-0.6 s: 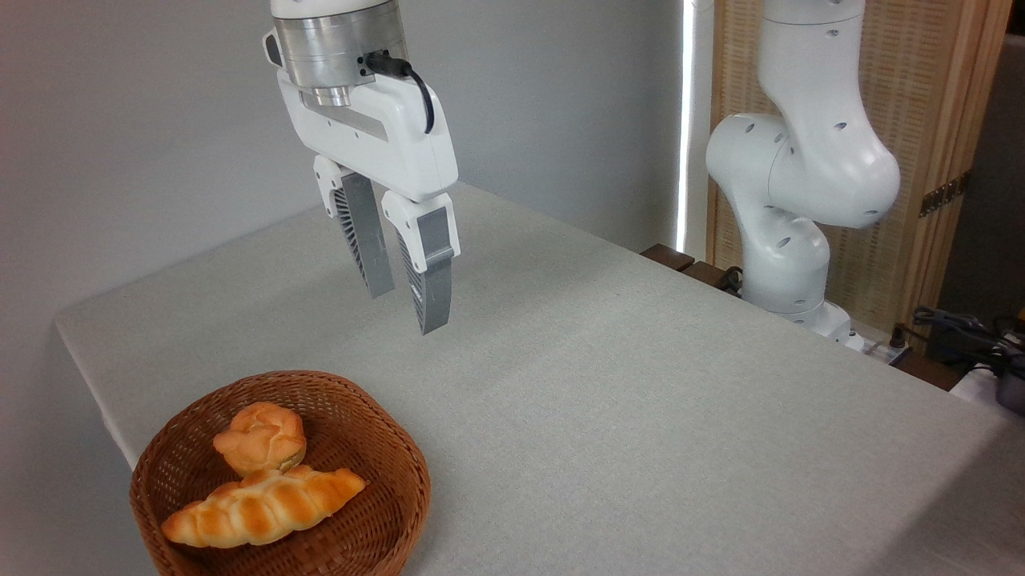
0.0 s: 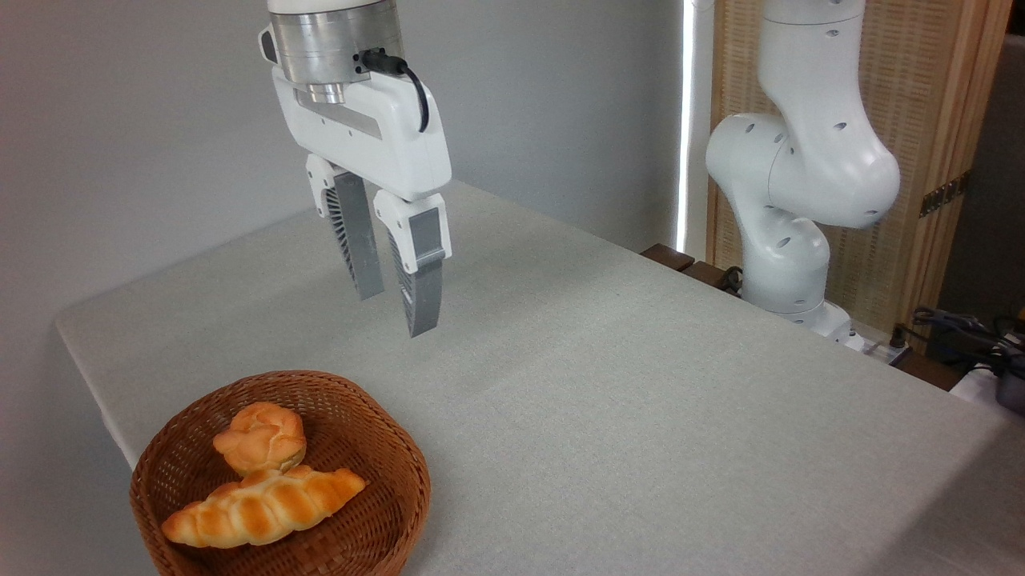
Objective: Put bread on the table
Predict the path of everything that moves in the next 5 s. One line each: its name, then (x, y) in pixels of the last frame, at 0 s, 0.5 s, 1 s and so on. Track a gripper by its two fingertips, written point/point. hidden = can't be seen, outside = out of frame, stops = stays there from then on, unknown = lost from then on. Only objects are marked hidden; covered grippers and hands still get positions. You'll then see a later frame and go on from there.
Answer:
round golden muffin: (261, 440) (261, 440) (261, 440) (261, 440) (261, 440) (260, 435) (290, 388) (422, 345) (448, 358) (463, 367) (471, 374)
robot gripper: (370, 296)/(423, 333) (308, 334)/(344, 377) (247, 371)/(266, 421) (255, 411)/(266, 451) (259, 427)/(268, 465) (259, 424)/(267, 452) (286, 374)/(295, 400) (411, 329)/(423, 353) (434, 343)/(449, 367) (435, 343)/(452, 372) (420, 333)/(439, 370)

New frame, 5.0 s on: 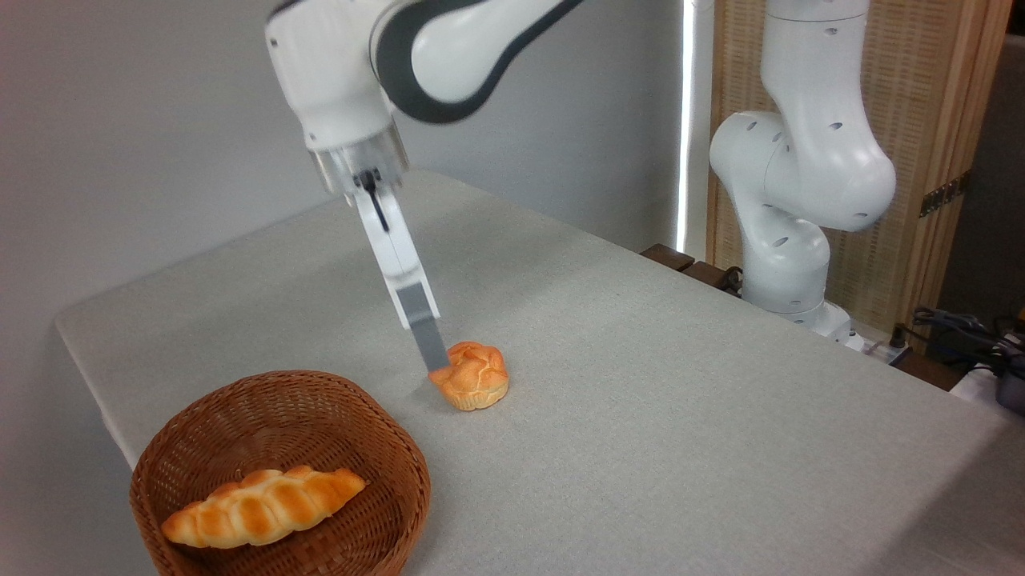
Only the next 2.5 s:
robot gripper: (420, 333)/(439, 370) (399, 308)/(431, 346) (379, 284)/(423, 323) (359, 259)/(415, 299) (363, 265)/(417, 303) (367, 269)/(418, 306)

